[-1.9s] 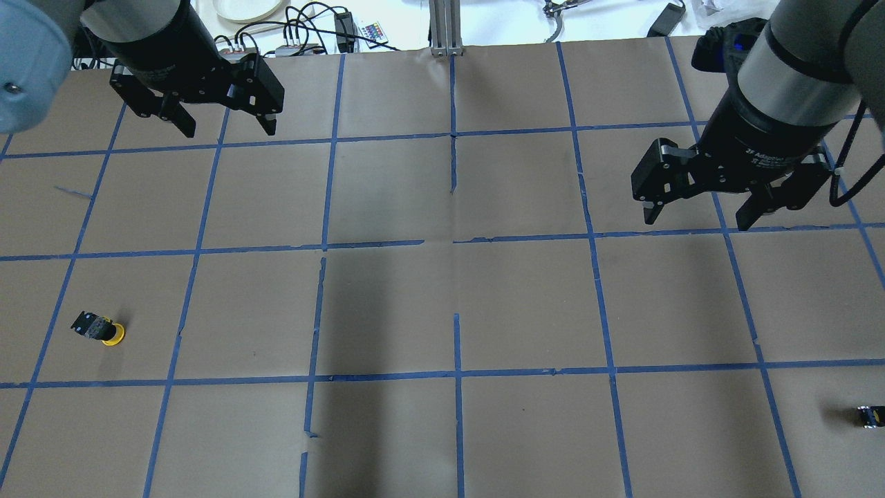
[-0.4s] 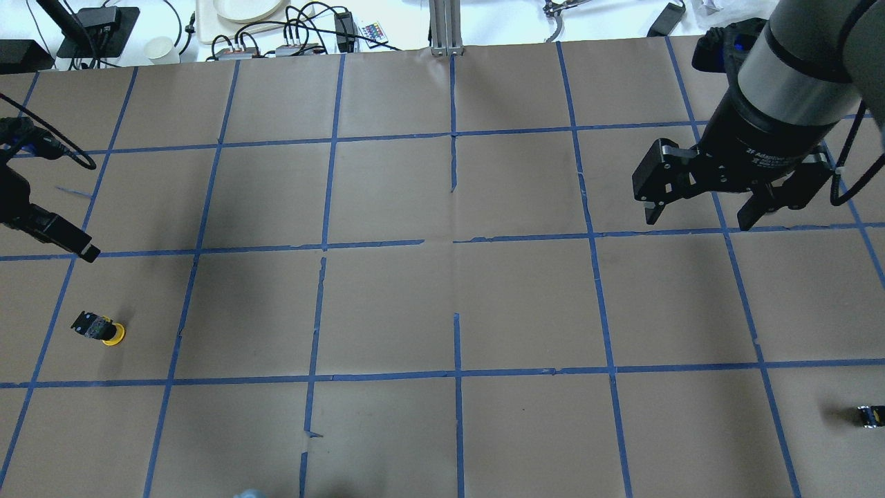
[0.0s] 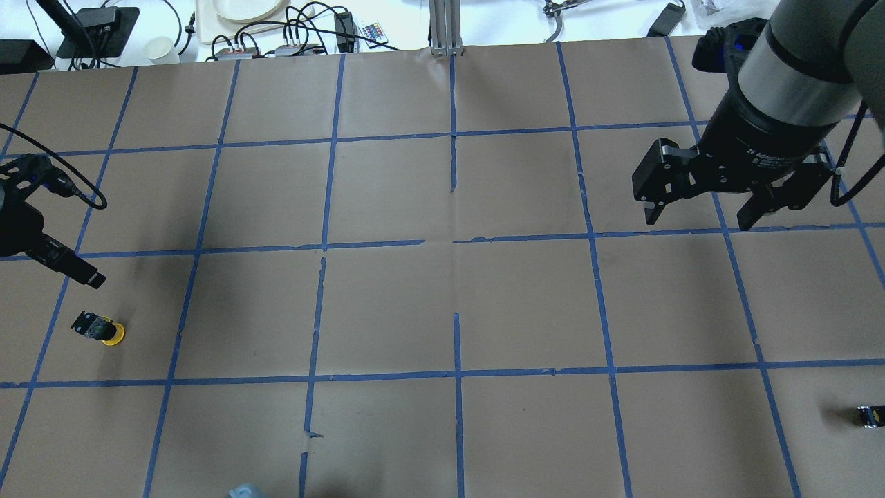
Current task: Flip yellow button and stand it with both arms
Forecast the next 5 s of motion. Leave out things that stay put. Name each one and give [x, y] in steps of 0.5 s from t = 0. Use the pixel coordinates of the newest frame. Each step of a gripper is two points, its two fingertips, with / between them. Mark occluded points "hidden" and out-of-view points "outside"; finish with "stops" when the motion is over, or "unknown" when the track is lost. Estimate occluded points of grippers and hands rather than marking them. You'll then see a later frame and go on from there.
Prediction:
yellow push button: [98, 329] [98, 329] [98, 329] [98, 329] [98, 329] [100, 329] [111, 307] [146, 279] [244, 240] [379, 194] [483, 152]
robot's left gripper: [62, 260]/[101, 281] [78, 288]/[111, 309] [66, 311]/[107, 325] [64, 313]/[103, 330] [72, 321]/[108, 338] [81, 324]/[106, 336] [96, 307]/[109, 314] [129, 274]/[142, 281] [231, 228]/[244, 227] [364, 206]/[373, 192] [467, 163]/[471, 138]
robot's right gripper: [653, 219]/[739, 224] [653, 220]/[739, 225] [654, 220]/[739, 225] [654, 220]/[739, 225] [654, 220]/[739, 225] [654, 220]/[739, 225] [655, 222]/[740, 227] [653, 222]/[739, 229] [656, 202]/[733, 235] [618, 148]/[667, 219] [586, 117]/[616, 199]

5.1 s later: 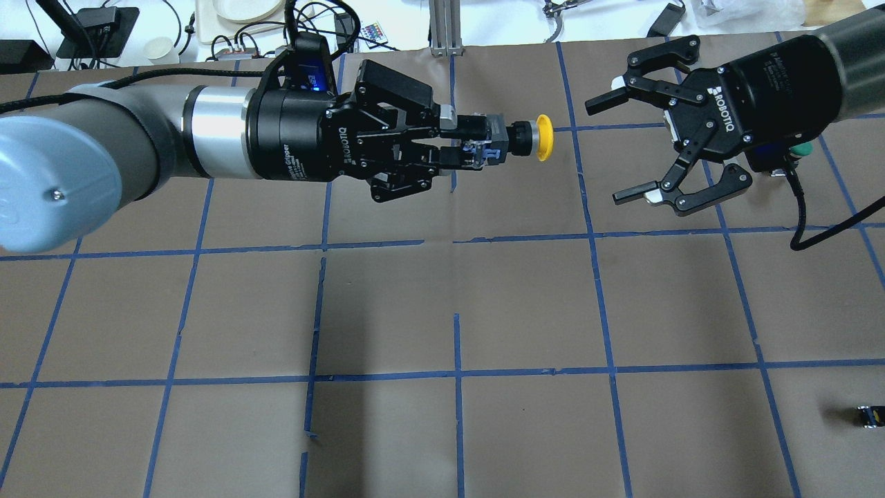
yellow push button: [506, 141] [519, 123] [521, 113] [523, 110] [525, 107] [526, 105] [527, 104] [529, 104] [535, 106] [562, 125] [619, 167]
robot's left gripper: [484, 156]/[487, 129] [499, 135]/[502, 107] [501, 122]/[505, 92] [504, 122]/[508, 91] [505, 122]/[509, 90] [505, 121]/[509, 89] [506, 120]/[510, 88] [505, 120]/[509, 87] [485, 139]/[494, 44] [461, 127]/[481, 41] [410, 113]/[440, 40]
robot's right gripper: [585, 115]/[612, 198] [582, 98]/[603, 180] [579, 71]/[593, 153] [571, 66]/[584, 151] [555, 67]/[568, 153] [552, 69]/[564, 154] [543, 93]/[548, 137] [543, 93]/[548, 133] [546, 91]/[550, 130] [579, 104]/[587, 144] [632, 146]/[647, 183]

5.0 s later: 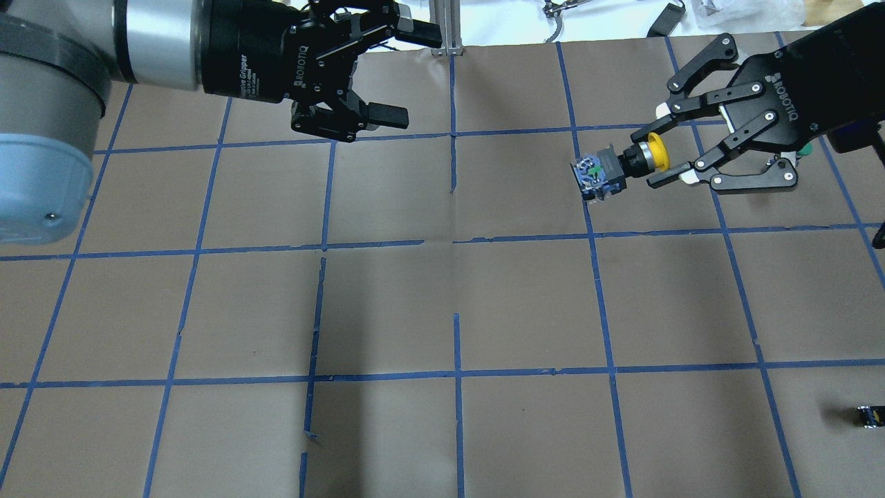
yellow push button: [618, 166] [699, 236] [765, 250] [827, 243] [845, 246] [849, 255] [833, 261] stops
robot's left gripper: [411, 113]/[441, 39] [327, 122]/[384, 82] [220, 160]/[294, 149] [190, 165]/[267, 162] [189, 156]/[266, 153] [187, 148]/[263, 148] [184, 134]/[262, 134] [184, 139]/[261, 140] [191, 124]/[267, 130] [186, 117]/[260, 132] [183, 139]/[255, 154]
robot's right gripper: [631, 145]/[646, 182] [715, 217]/[746, 241] [776, 223]/[807, 229] [823, 224]/[849, 222] [846, 237]/[870, 233] [836, 244]/[860, 240] [825, 247]/[849, 242] [824, 249]/[848, 245] [830, 255]/[853, 251] [828, 256]/[857, 252] [826, 256]/[870, 249]

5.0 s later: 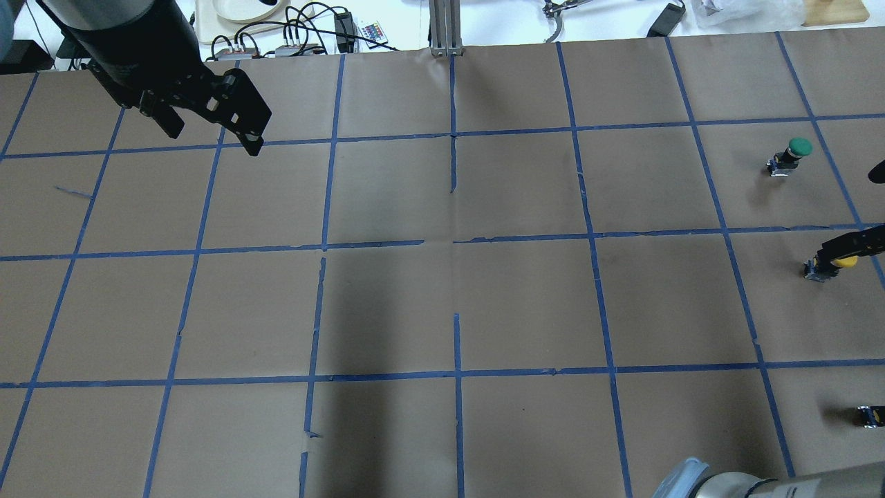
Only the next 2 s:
robot's left gripper: [183, 139]/[255, 154] [191, 149]/[261, 163] [190, 153]/[259, 164] [169, 156]/[241, 159] [178, 165]/[253, 158]
robot's right gripper: [826, 256]/[869, 249] [841, 240]/outside [762, 210]/[834, 211] [647, 215]/[730, 219] [629, 220]/[713, 223]

